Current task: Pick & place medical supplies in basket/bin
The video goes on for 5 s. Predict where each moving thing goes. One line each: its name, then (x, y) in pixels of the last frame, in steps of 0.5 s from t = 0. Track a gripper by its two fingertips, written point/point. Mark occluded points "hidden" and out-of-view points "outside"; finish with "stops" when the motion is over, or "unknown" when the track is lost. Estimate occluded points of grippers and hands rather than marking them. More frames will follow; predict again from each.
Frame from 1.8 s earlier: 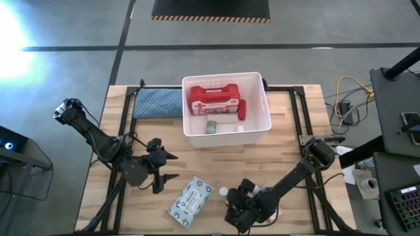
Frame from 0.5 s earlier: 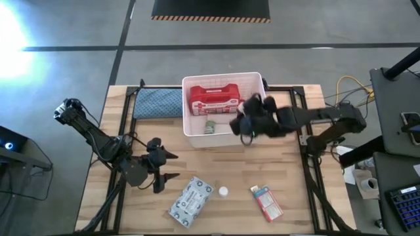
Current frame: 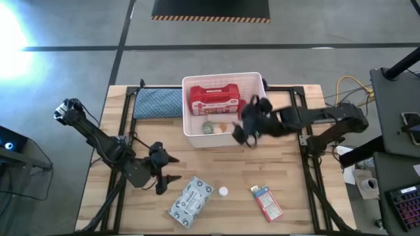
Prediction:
small green-labelled bottle: (208, 128) (199, 131) (198, 131) (202, 130) stops
small white pill bottle: (223, 192) (223, 192) (223, 192) hidden hidden (223, 192) hidden hidden hidden hidden (215, 128)
robot's left gripper: (179, 162)/(181, 176) (197, 169)/(196, 184) (223, 184)/(219, 199) (227, 186)/(223, 200) (228, 184)/(225, 198) (228, 185)/(226, 195) (229, 185)/(227, 192) (232, 147)/(232, 156) (216, 95)/(219, 104) (208, 126)/(210, 141) (176, 160)/(180, 172)
robot's right gripper: (233, 123)/(244, 110) (244, 162)/(252, 147) (257, 171)/(267, 158) (259, 174)/(268, 160) (258, 173)/(268, 160) (257, 172)/(268, 158) (257, 171)/(268, 158) (268, 166)/(278, 154) (267, 166)/(278, 155) (274, 190)/(283, 178) (259, 219)/(268, 210)

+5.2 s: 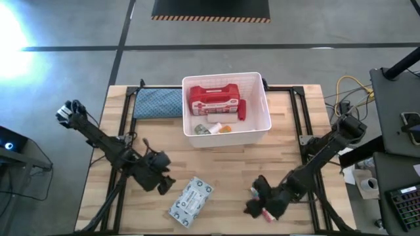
white packet with blue circles: (191, 202) (191, 202) (195, 202) (207, 200) (214, 199) (215, 198) (217, 195) (217, 194) (223, 174) (239, 127) (244, 112)
robot's left gripper: (171, 171)/(176, 180) (169, 185)/(174, 192) (179, 200)/(184, 207) (201, 192)/(206, 200) (206, 195)/(210, 204) (206, 194)/(210, 202) (208, 192)/(212, 201) (209, 191)/(213, 199) (193, 176)/(197, 186) (181, 157)/(184, 166) (184, 163)/(188, 171)
robot's right gripper: (245, 212)/(254, 207) (229, 191)/(238, 188) (230, 190)/(240, 188) (220, 196)/(229, 193) (221, 196)/(230, 192) (213, 193)/(220, 187) (215, 196)/(223, 187) (215, 196)/(220, 189) (212, 180)/(216, 175) (236, 104)/(242, 102) (244, 112)/(254, 108)

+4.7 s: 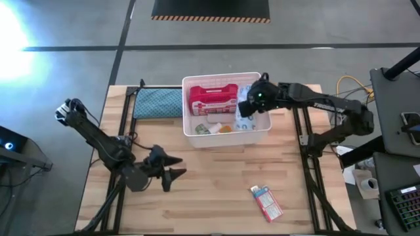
white packet with blue circles: (245, 108) (243, 114) stops
red and blue bandage box: (267, 203) (267, 203) (267, 203) (266, 203) (261, 202) (256, 200) (244, 192) (236, 187) (235, 187) (232, 187) (228, 185)
robot's left gripper: (183, 160)/(186, 168) (184, 163)/(188, 171) (184, 163)/(188, 171) (184, 165)/(188, 174) (184, 170)/(188, 179) (179, 177)/(183, 184) (180, 179)/(184, 184) (191, 183)/(196, 188) (218, 188)/(222, 195) stops
robot's right gripper: (242, 109)/(249, 107) (244, 109)/(256, 104) (259, 150)/(269, 141) (272, 202)/(282, 192) (268, 214)/(278, 206) (260, 212)/(269, 206) (235, 193)/(242, 189) (240, 189)/(249, 185) (238, 193)/(247, 188) (233, 195)/(241, 190) (228, 192)/(235, 186)

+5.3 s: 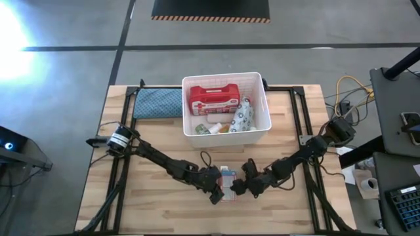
red and blue bandage box: (228, 185) (227, 184) (224, 185) (223, 186) (224, 185) (224, 185) (224, 184) (223, 186) (222, 187) stops
robot's right gripper: (231, 188)/(240, 185) (226, 187)/(235, 185) (221, 188)/(229, 183) (216, 190)/(223, 184) (223, 189)/(230, 182) (230, 188)/(238, 182) (227, 190)/(235, 184) (225, 194)/(231, 186) (219, 195)/(225, 188) stops

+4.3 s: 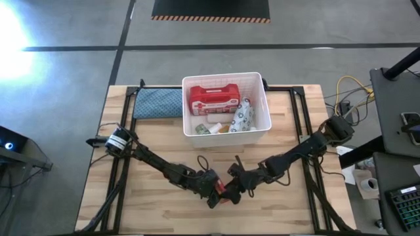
red and blue bandage box: (220, 188) (220, 187) (219, 187) (218, 186) (218, 186) (217, 185) (217, 180) (216, 173) (219, 154) (233, 102) (230, 116)
robot's left gripper: (217, 190)/(221, 198) (217, 191)/(221, 198) (216, 191)/(221, 198) (217, 191)/(221, 198) (216, 191)/(221, 198) (216, 191)/(220, 199) (215, 192)/(219, 199) (204, 178)/(209, 187) (181, 168)/(189, 174) (178, 166)/(185, 171) (179, 165)/(186, 171)
robot's right gripper: (219, 195)/(224, 187) (218, 197)/(221, 189) (228, 199)/(233, 189) (223, 195)/(228, 183) (220, 198)/(225, 185) (222, 194)/(225, 186) (226, 188)/(229, 181) (227, 181)/(227, 181) (221, 165)/(221, 165) (239, 109)/(239, 109) (236, 123)/(238, 122)

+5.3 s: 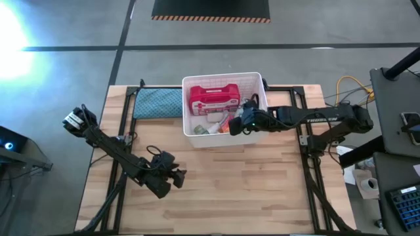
robot's left gripper: (180, 166)/(187, 171) (183, 167)/(189, 174) (185, 168)/(189, 176) (185, 167)/(181, 176) (186, 161)/(181, 170) (172, 146)/(167, 154) (164, 144)/(159, 150) (159, 141)/(154, 150) (162, 141)/(157, 150) (166, 144)/(162, 153) (160, 119)/(159, 127)
robot's right gripper: (231, 122)/(238, 120) (227, 126)/(233, 117) (236, 142)/(236, 129) (234, 166)/(233, 154) (240, 172)/(237, 162) (260, 155)/(257, 146) (275, 150)/(270, 141) (286, 153)/(279, 145) (280, 158)/(274, 150) (278, 159)/(272, 151) (271, 159)/(267, 151)

